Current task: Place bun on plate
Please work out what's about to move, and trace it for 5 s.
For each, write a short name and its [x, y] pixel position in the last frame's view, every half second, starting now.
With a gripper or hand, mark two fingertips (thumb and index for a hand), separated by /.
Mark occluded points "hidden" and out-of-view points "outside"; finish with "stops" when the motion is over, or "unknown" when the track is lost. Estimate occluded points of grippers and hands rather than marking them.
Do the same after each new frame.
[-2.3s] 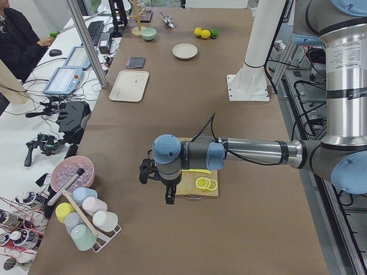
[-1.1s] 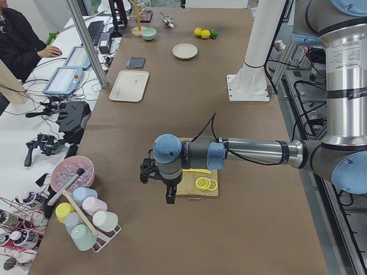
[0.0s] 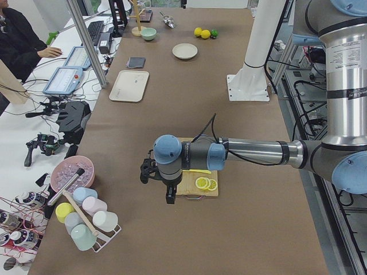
round cream plate: [185, 51] [185, 51] [185, 51] [185, 51] [185, 51] [185, 51] [185, 51] [185, 51] [183, 54] [180, 60] [177, 66]
human hand: [57, 50]/[62, 52] [58, 44]/[63, 44] [65, 37]/[70, 36] [84, 29]/[89, 27] outside outside outside outside outside outside outside
robot's left gripper: [172, 199]/[175, 178] [171, 196]/[174, 175] [172, 183]/[174, 162] [167, 195]/[169, 173] [160, 197]/[164, 175] [158, 191]/[161, 170] [157, 189]/[160, 168] [156, 188]/[159, 167] [156, 187]/[159, 167] [161, 169]/[160, 151] [170, 157]/[169, 142]
robot's right gripper: [185, 10]/[183, 6] [186, 10]/[184, 6] [186, 11]/[184, 7] [181, 17]/[179, 13] [180, 31]/[179, 27] [183, 43]/[182, 39] [182, 46]/[182, 43] [182, 47]/[182, 44] [182, 46]/[182, 46] [177, 48]/[177, 48] [176, 58]/[177, 58]

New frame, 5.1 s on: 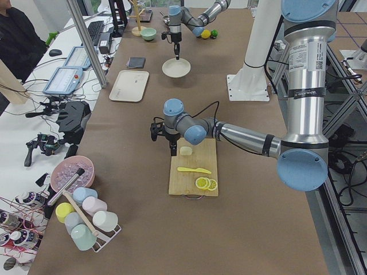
round cream plate: [176, 68] [178, 71] [180, 75] [182, 79] stops
small pale bun: [186, 151] [186, 151] [186, 151] [185, 147] [181, 125] [177, 103] [177, 89] [181, 83] [184, 84] stops
robot's left gripper: [173, 156]/[172, 142] [182, 155]/[181, 142] [185, 156]/[185, 147] [185, 156]/[185, 151] [179, 138]/[179, 134] [173, 107]/[172, 103] [176, 91]/[176, 88] [181, 85]/[180, 82] [184, 86]/[184, 83] [185, 87]/[184, 82] [179, 84]/[179, 76]
robot's right gripper: [178, 61]/[178, 61] [182, 67]/[182, 67] [183, 69]/[183, 68] [182, 69]/[182, 68] [177, 59]/[178, 56] [176, 40]/[176, 36] [180, 31]/[179, 27] [181, 29]/[180, 25] stops

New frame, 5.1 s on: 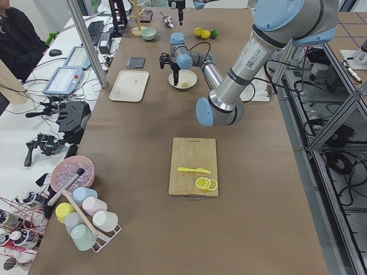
robot's left gripper: [176, 86]/[175, 76] [158, 111]/[162, 100] [150, 167]/[159, 151] [156, 189]/[165, 171] [157, 196]/[165, 177] [160, 203]/[166, 182] [159, 200]/[165, 180] [159, 200]/[165, 179] [157, 198]/[164, 178] [157, 196]/[164, 176] [167, 197]/[174, 178]
robot's right gripper: [181, 27]/[180, 23] [179, 19]/[178, 15] [178, 11]/[177, 6] [180, 9]/[178, 5] [181, 8]/[179, 3] [180, 7]/[178, 3] [181, 7]/[179, 3] [181, 7]/[180, 2] [181, 5]/[179, 1] [183, 4]/outside [185, 4]/[183, 0]

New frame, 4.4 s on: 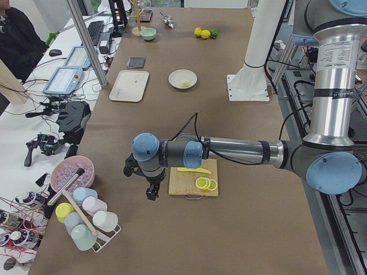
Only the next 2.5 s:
robot's left gripper: [157, 196]/[164, 176] [166, 198]/[173, 178] [169, 193]/[176, 173] [169, 190]/[177, 171] [164, 191]/[172, 171] [164, 190]/[171, 171]

